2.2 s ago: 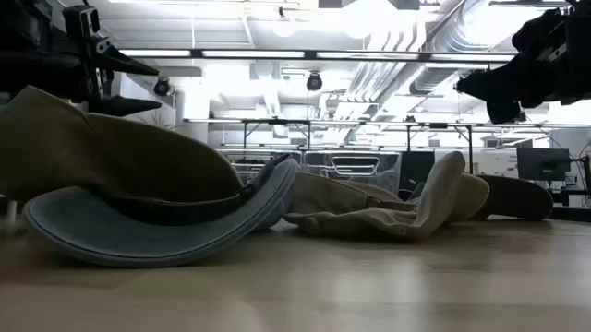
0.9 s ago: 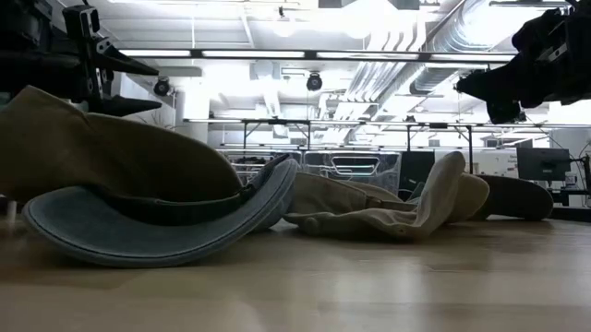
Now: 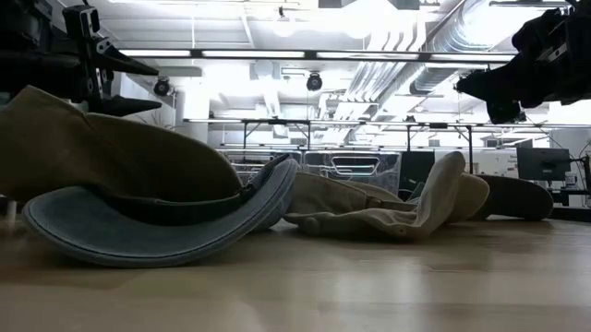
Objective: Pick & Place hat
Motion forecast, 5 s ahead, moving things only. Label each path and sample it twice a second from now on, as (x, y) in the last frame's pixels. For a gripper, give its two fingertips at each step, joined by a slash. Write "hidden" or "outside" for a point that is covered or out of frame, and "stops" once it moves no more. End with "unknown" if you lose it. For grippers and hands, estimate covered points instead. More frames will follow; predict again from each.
robot's left gripper: (158, 106)/(157, 78) (158, 106)/(157, 78) (157, 105)/(156, 77) (148, 108)/(151, 81) (127, 109)/(131, 81) (146, 107)/(145, 81) (152, 130)/(151, 111) (150, 134)/(140, 123) (142, 166)/(123, 164) (149, 164)/(132, 166) (161, 161)/(139, 164)

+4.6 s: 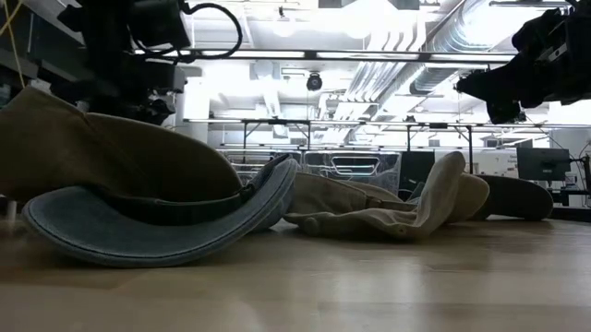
tan baseball cap: (109, 153) (109, 153) (109, 153) (109, 153) (110, 154) (109, 155) (108, 155) (111, 151) (120, 143) (161, 119) (219, 85)
robot's left gripper: (155, 163)/(138, 165) (159, 162)/(134, 165) (148, 182)/(111, 183) (173, 194)/(141, 198) (165, 195)/(148, 195) (154, 193)/(154, 193) (152, 179)/(152, 179) (153, 140)/(153, 140) (133, 120)/(133, 120) (161, 80)/(161, 80) (200, 38)/(200, 38)

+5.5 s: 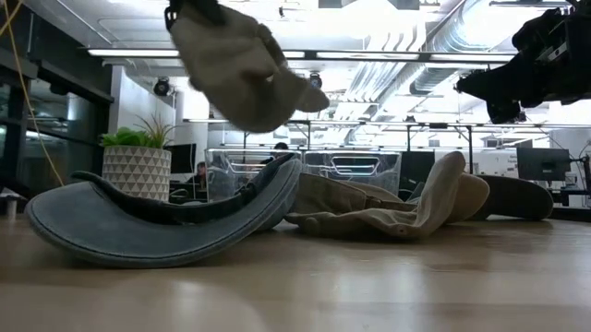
tan baseball cap: (248, 68) (266, 63) (285, 55) (302, 48) (299, 49) (293, 51) stops
robot's left gripper: (224, 25)/(224, 25) (237, 20)/(237, 20) (260, 10)/(260, 9) (269, 5)/(269, 5) (268, 10)/(268, 10) (264, 15)/(264, 15) stops
robot's right gripper: (458, 85)/(458, 85) (454, 80)/(454, 80) (453, 81)/(453, 81) (463, 44)/(457, 60) (433, 12)/(425, 35) (364, 17)/(363, 35) (343, 33)/(347, 55) (330, 49)/(334, 71) (310, 56)/(315, 80) (305, 57)/(309, 77) (307, 68)/(309, 75)

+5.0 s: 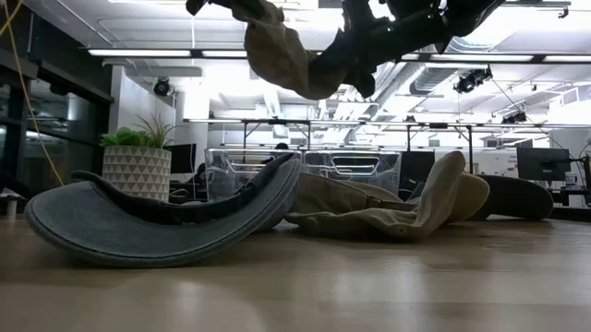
tan baseball cap: (289, 52) (287, 53) (286, 54) (285, 54) (282, 61) (293, 71) (316, 79) (349, 86) (355, 115) (349, 121) (345, 152)
robot's left gripper: (263, 17)/(263, 17) (259, 21)/(259, 21) (259, 22)/(263, 16) (254, 29)/(272, 4) (220, 23)/outside (175, 25)/outside (162, 41)/(186, 21) (130, 45)/(156, 27) (138, 72)/(161, 46) (146, 76)/(167, 47) (148, 74)/(169, 44)
robot's right gripper: (307, 68)/(309, 75) (308, 71)/(308, 72) (308, 71)/(308, 71) (308, 72)/(308, 72) (309, 75)/(309, 75) (317, 80)/(317, 80) (343, 69)/(344, 69) (377, 80)/(378, 80) (380, 109)/(380, 109) (376, 113)/(376, 113) (370, 147)/(370, 147)

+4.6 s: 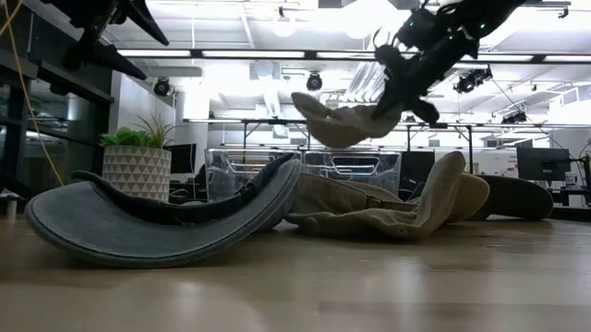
tan baseball cap: (347, 121) (344, 160) (345, 175) (345, 186) (345, 186) (345, 186) (346, 187) (352, 190) stops
robot's right gripper: (372, 118)/(372, 118) (370, 151)/(371, 152) (367, 161)/(367, 161) (364, 157)/(371, 162) (370, 133)/(377, 138) (396, 140)/(396, 140) (384, 147)/(384, 147) (383, 168)/(383, 168) (378, 143)/(378, 143) (389, 107)/(389, 107) (410, 61)/(410, 61)

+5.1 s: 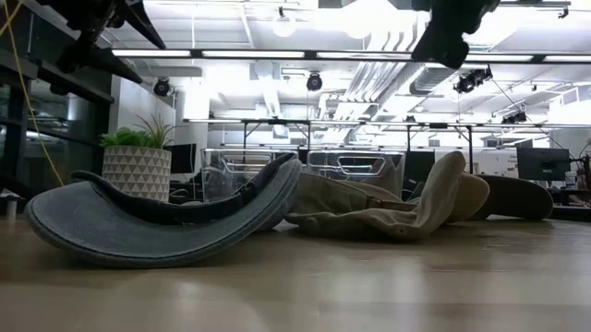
tan baseball cap: (388, 203) (388, 203) (388, 203) (388, 203) (388, 203) (388, 203) (385, 202) (376, 183) (363, 137) (350, 92) (342, 65)
robot's left gripper: (144, 78)/(166, 49) (142, 80)/(164, 51) (142, 80)/(165, 51) (146, 76)/(168, 46) (145, 77)/(168, 46) (144, 78)/(167, 47) (141, 80)/(164, 50) (141, 80)/(164, 50) (141, 79)/(164, 49) (150, 71)/(171, 37) (187, 59)/(204, 17)
robot's right gripper: (413, 57)/(413, 57) (449, 46)/(449, 46) (537, 37)/(537, 37) (571, 68)/(529, 77) (505, 153)/(444, 138) (466, 201)/(412, 179) (450, 216)/(404, 198) (417, 203)/(413, 201) (411, 165)/(409, 164) (397, 85)/(396, 84) (375, 36)/(374, 35)

